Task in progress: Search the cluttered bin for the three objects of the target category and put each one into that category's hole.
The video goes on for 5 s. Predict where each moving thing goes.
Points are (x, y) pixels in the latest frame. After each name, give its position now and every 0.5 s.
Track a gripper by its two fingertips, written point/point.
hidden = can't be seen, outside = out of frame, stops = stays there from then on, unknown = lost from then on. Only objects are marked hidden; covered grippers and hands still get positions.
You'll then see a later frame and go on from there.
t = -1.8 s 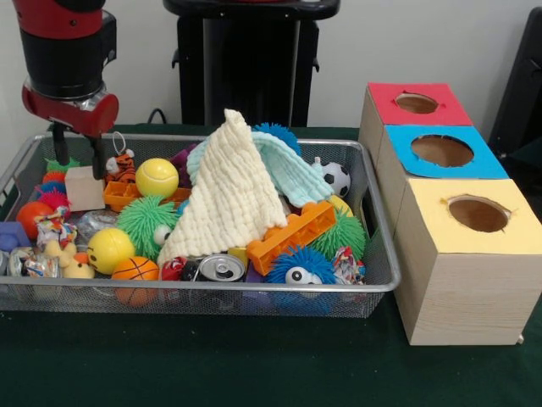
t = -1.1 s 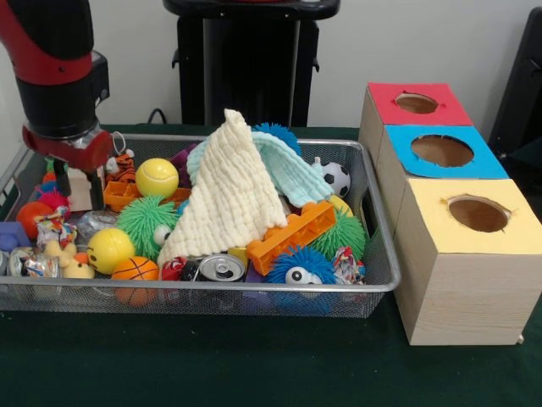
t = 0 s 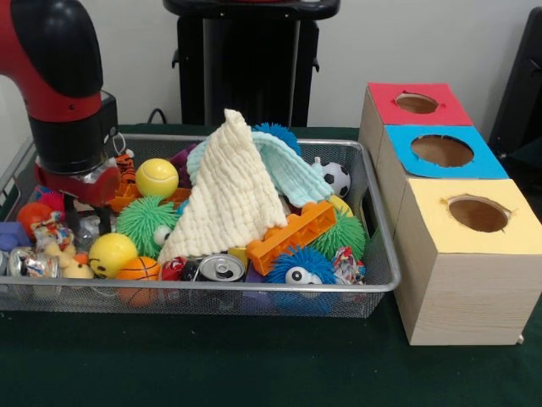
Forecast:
crushed clear plastic bottle: (96, 231) (87, 236) (84, 237) (97, 228) (114, 218) (105, 224) (86, 244) (80, 255) (82, 257) (93, 251) (103, 245)
yellow smiley ball: (113, 256) (109, 260) (108, 260) (107, 260) (107, 259) (107, 259) (106, 271) (105, 279) stops
crushed silver can: (32, 268) (28, 258) (27, 256) (27, 257) (26, 257) (26, 257) (24, 251) (22, 248) (23, 249) (26, 249) (28, 249)
gripper: (91, 242)/(67, 233) (82, 250)/(56, 241) (81, 251)/(55, 241) (90, 242)/(66, 232) (132, 217)/(108, 206) (123, 225)/(99, 214) (73, 271)/(46, 261) (58, 273)/(58, 273) (60, 272)/(60, 272) (79, 260)/(79, 260) (103, 244)/(103, 244)

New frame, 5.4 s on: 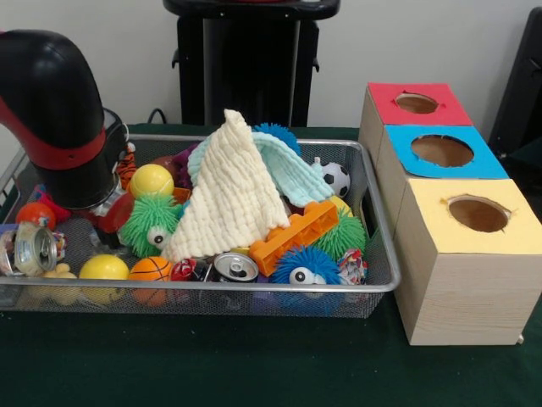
crushed clear plastic bottle: (109, 240) (106, 241) (102, 241) (102, 240) (102, 241) (102, 241) (102, 240) (97, 240) (89, 242) stops
gripper: (104, 243)/(104, 243) (102, 245)/(102, 245) (105, 229)/(105, 229) (104, 224)/(104, 224) (99, 231)/(99, 231) (100, 232)/(99, 231) (109, 236)/(83, 226) (97, 248)/(70, 237) (89, 266)/(62, 255) (85, 269)/(58, 258) (84, 269)/(60, 259)

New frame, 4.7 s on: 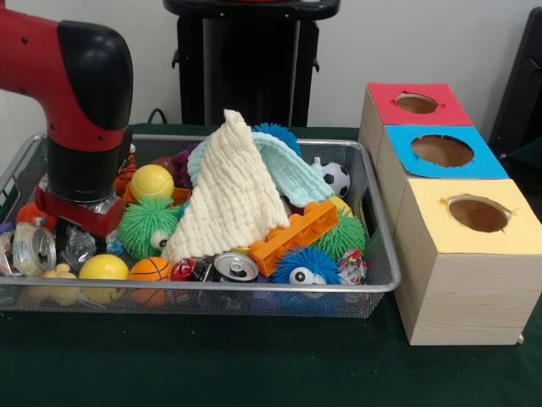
crushed clear plastic bottle: (87, 244) (87, 242) (98, 226) (118, 206) (129, 188) (118, 160) (97, 126) (139, 125) (230, 123) (312, 120) (347, 117)
yellow tennis ball: (152, 185) (152, 185) (152, 185) (167, 187) (177, 181) (171, 185) stops
gripper: (85, 269)/(59, 258) (84, 265)/(65, 257) (96, 239)/(87, 235) (109, 227)/(101, 223) (117, 209)/(108, 204) (99, 172)/(89, 167) (80, 144)/(69, 139) (129, 147)/(118, 142) (236, 146)/(224, 143) (315, 143)/(302, 140) (337, 139)/(324, 136)

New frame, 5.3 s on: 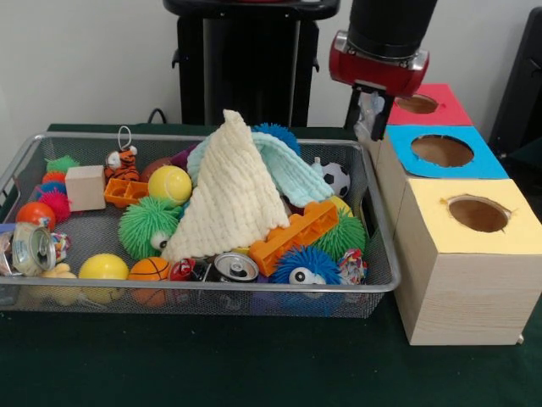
crushed clear plastic bottle: (368, 114) (407, 112) (429, 125) (429, 137) (438, 138) (449, 135) (455, 129) (448, 127) (439, 128) stops
gripper: (376, 134)/(364, 131) (417, 136)/(405, 132) (420, 155)/(408, 151) (424, 158)/(412, 154) (438, 160)/(426, 155) (449, 154)/(437, 150) (447, 147)/(434, 143) (455, 149)/(424, 138) (458, 149)/(425, 137) (450, 141)/(417, 129) (460, 113)/(424, 101)

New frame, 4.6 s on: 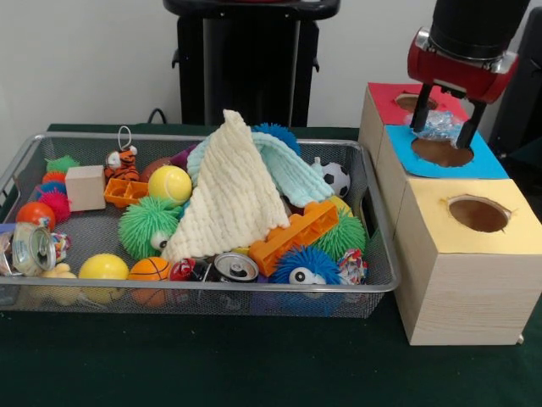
crushed clear plastic bottle: (437, 127) (439, 128) (439, 128) (439, 128) (439, 128) (439, 128) (439, 128) (439, 128) (439, 128) (439, 127) (443, 116)
gripper: (450, 144)/(417, 132) (459, 116)/(424, 105) (452, 90)/(416, 79) (435, 74)/(402, 63) (419, 61)/(419, 60) (411, 65)/(411, 65) (399, 94)/(399, 94) (401, 104)/(401, 104) (414, 106)/(414, 106) (427, 106)/(427, 106) (432, 109)/(432, 109)

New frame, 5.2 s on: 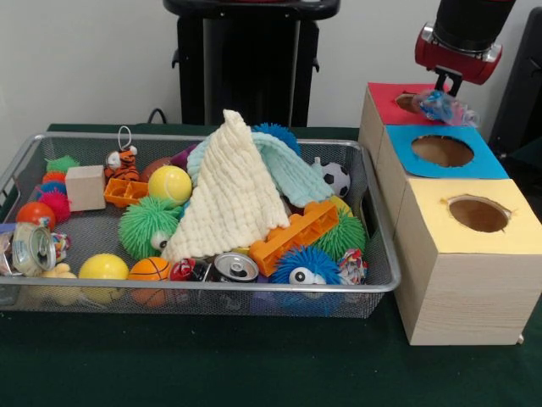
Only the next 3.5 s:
crushed clear plastic bottle: (445, 109) (440, 127) hidden hidden hidden hidden hidden hidden
gripper: (434, 112)/(434, 112) (437, 117)/(437, 117) (437, 117)/(437, 117) (436, 117)/(436, 117) (429, 118)/(429, 118) (383, 110)/(383, 110) (294, 100)/(294, 100) (191, 116)/(182, 110)

